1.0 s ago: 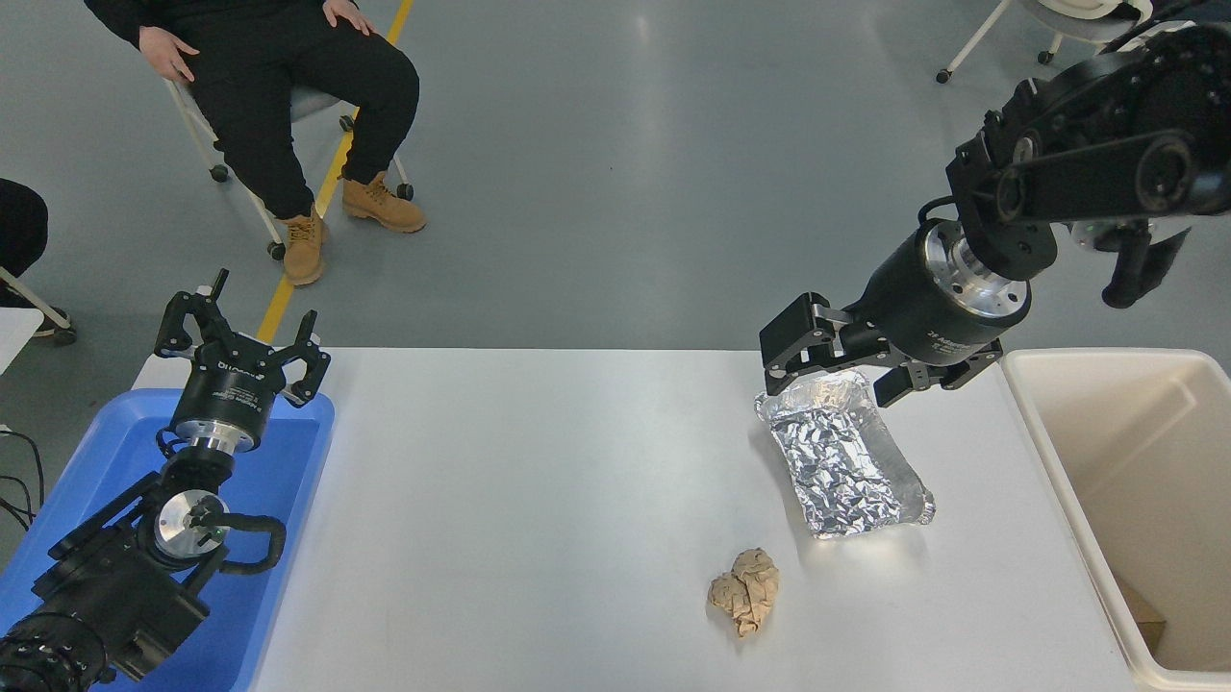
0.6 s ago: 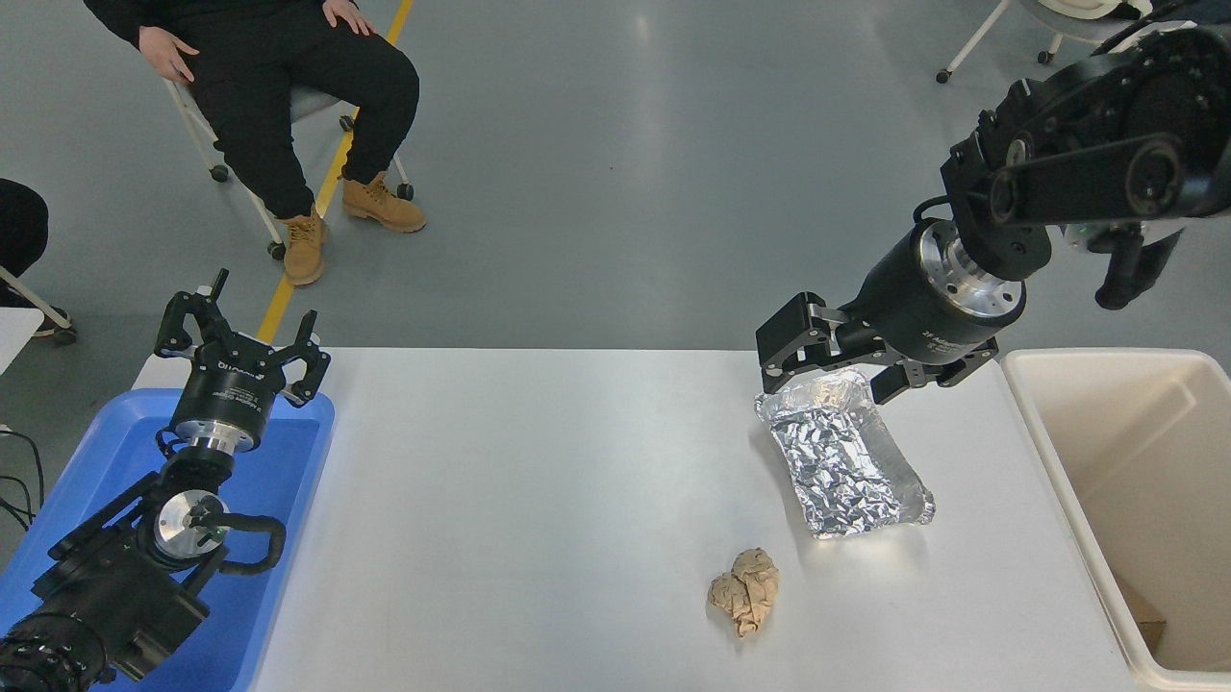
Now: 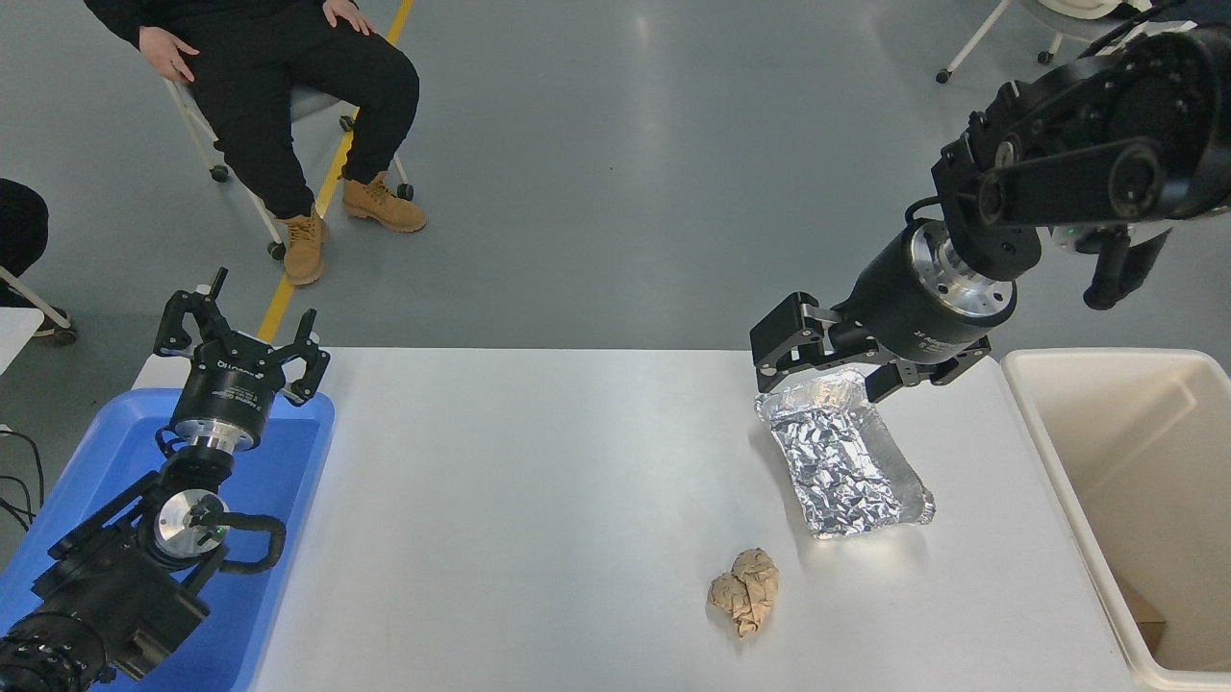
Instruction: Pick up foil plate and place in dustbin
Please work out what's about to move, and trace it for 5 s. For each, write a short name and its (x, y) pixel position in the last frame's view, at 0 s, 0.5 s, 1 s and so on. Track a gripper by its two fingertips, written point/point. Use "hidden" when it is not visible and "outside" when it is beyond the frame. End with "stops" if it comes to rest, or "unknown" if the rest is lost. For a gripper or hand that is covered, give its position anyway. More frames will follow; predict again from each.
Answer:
aluminium foil plate: (844, 456) (844, 456) (844, 456) (844, 456) (844, 456) (844, 456) (844, 456) (844, 456) (842, 454) (837, 450) (869, 386)
robot's right gripper: (770, 379)/(870, 388) (770, 377)/(869, 386) (775, 373)/(873, 384) (811, 379)/(905, 392) (851, 375)/(936, 382) (863, 382)/(939, 382) (865, 412)/(935, 409) (866, 446)/(927, 441) (892, 471)/(892, 471) (890, 472)/(890, 472) (930, 408)/(930, 408)

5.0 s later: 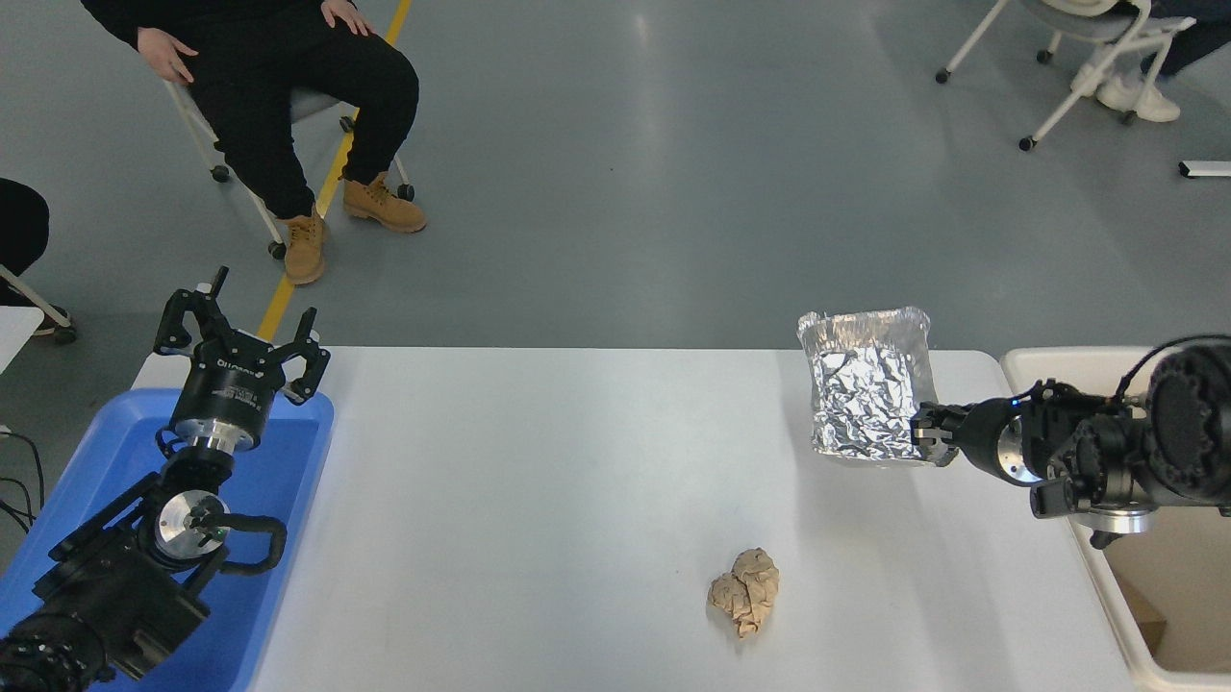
aluminium foil plate: (869, 384) (900, 276) (905, 176) (920, 137) (1054, 147) (1182, 249) (1213, 361) (1201, 456) (1140, 528) (1085, 561) (1085, 561)
robot's right gripper: (931, 406)/(931, 406) (958, 306)/(958, 306) (975, 197)/(975, 197) (985, 167)/(985, 167) (1138, 188)/(1138, 188) outside outside outside (1215, 459)/outside (1021, 263)/(1083, 313) (830, 243)/(905, 275)

